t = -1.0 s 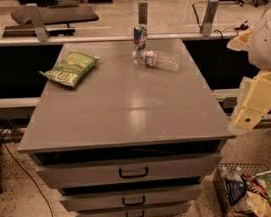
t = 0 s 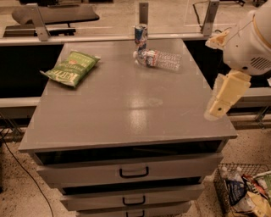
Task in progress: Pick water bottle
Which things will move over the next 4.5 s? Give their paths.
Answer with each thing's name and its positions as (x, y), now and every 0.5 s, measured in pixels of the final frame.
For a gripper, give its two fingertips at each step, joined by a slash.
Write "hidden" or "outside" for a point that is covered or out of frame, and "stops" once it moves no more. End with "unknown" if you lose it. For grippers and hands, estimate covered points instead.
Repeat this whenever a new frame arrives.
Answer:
clear plastic water bottle: (158, 59) (158, 59) (158, 59) (158, 59) (158, 59) (158, 59) (156, 59) (153, 59) (147, 61) (131, 52)
robot gripper: (210, 117)/(207, 44) (201, 109)/(202, 44) (191, 102)/(197, 45) (183, 94)/(194, 44) (176, 86)/(190, 43) (167, 81)/(185, 45) (162, 73)/(176, 49) (158, 67)/(167, 54) (153, 68)/(161, 57) (142, 62)/(147, 50)

